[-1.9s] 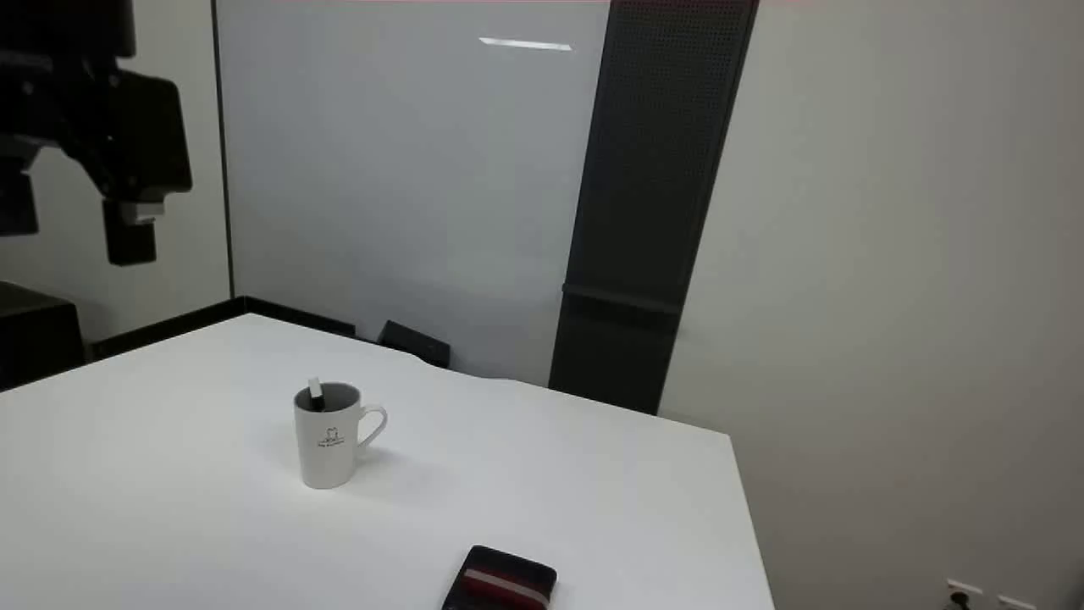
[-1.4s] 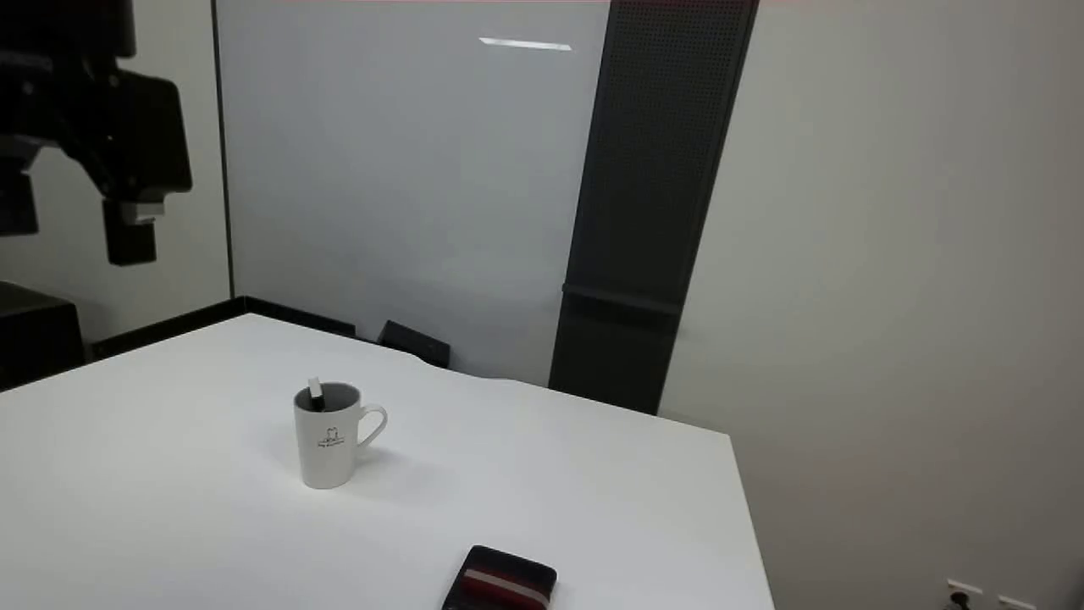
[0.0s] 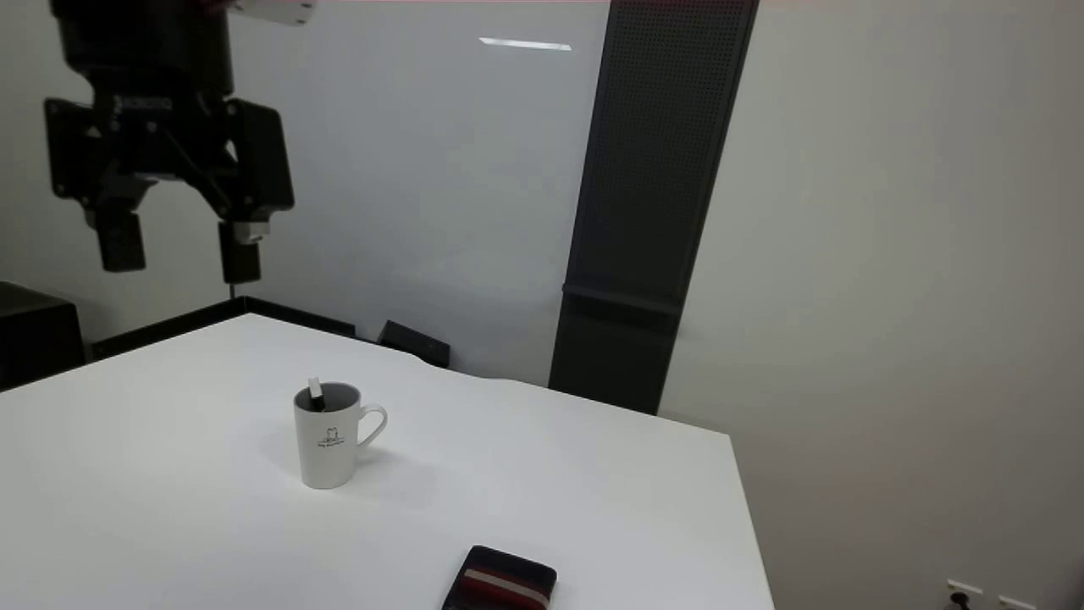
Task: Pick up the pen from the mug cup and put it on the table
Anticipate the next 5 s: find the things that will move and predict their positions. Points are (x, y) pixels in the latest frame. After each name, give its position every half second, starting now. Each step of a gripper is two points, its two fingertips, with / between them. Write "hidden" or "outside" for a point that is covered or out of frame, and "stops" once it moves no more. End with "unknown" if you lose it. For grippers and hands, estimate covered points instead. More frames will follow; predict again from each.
gripper: (238, 278)/(129, 268) (339, 282)/(240, 280) (374, 272)/(284, 274) (351, 300)/(263, 310) (333, 325)/(249, 340) (338, 322)/(258, 338) (345, 330)/(266, 347) (361, 350)/(290, 369) (355, 353)/(287, 372) (358, 367)/(294, 386) (358, 366)/(296, 386)

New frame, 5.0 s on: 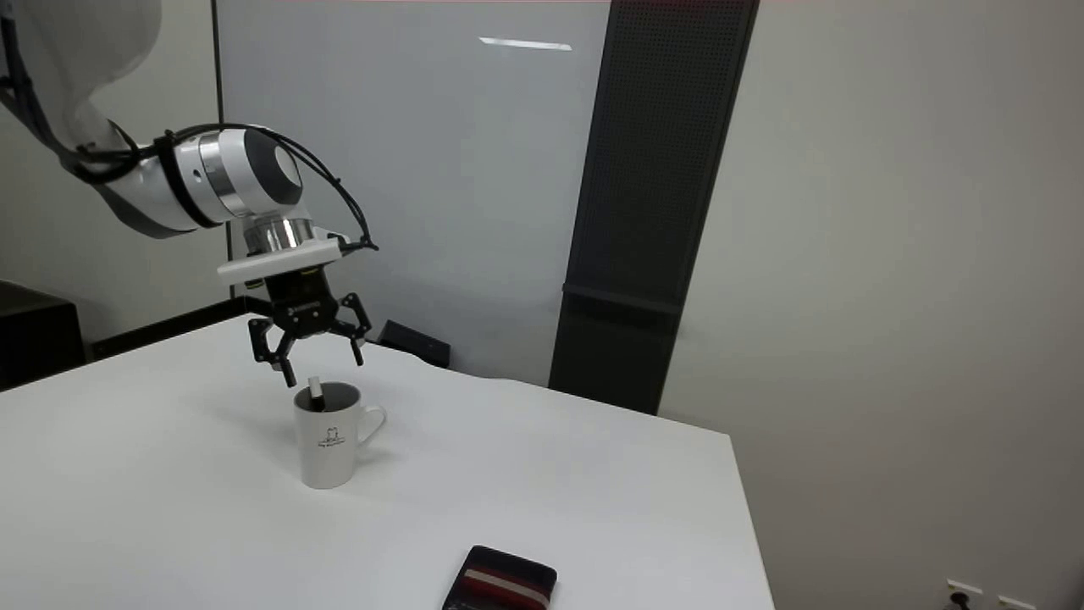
black and white marker pen: (325, 430) (325, 430) (327, 430) (330, 429) (334, 398) (338, 360) (342, 322) (301, 308) (272, 341) (235, 392) (205, 429)
gripper: (358, 366)/(296, 386) (360, 363)/(299, 383) (348, 375)/(306, 387) (331, 384)/(313, 388) (342, 365)/(324, 367) (354, 306)/(336, 309) (345, 282)/(326, 284) (299, 274)/(281, 278) (269, 304)/(251, 308) (244, 353)/(223, 354) (229, 381)/(207, 378)

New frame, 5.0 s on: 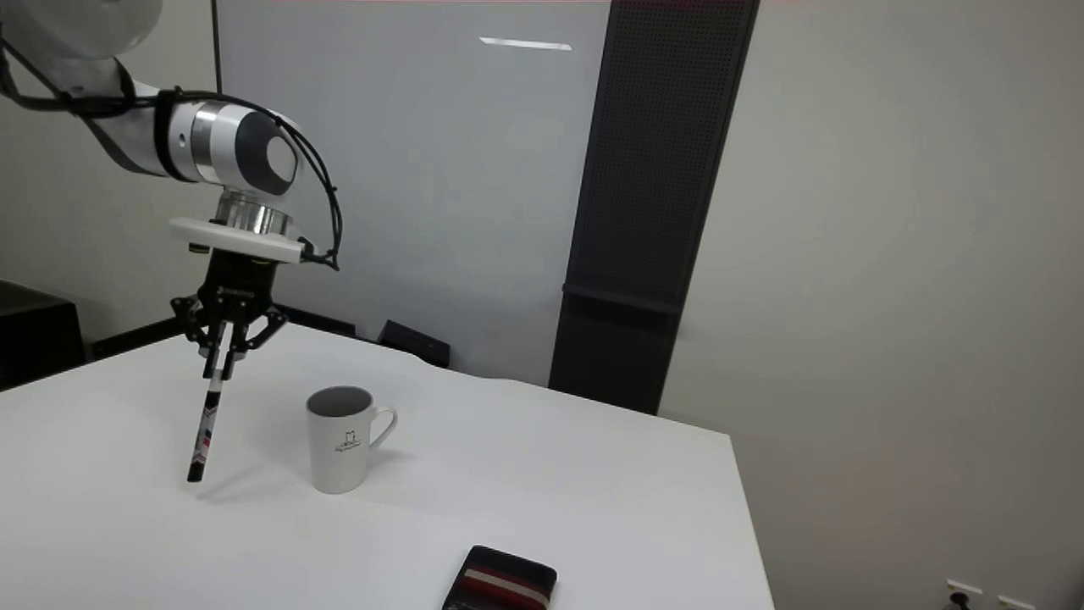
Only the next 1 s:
black and white marker pen: (205, 429) (205, 446) (209, 464)
gripper: (229, 381)/(207, 378) (229, 399)/(205, 396) (267, 388)/(215, 383)

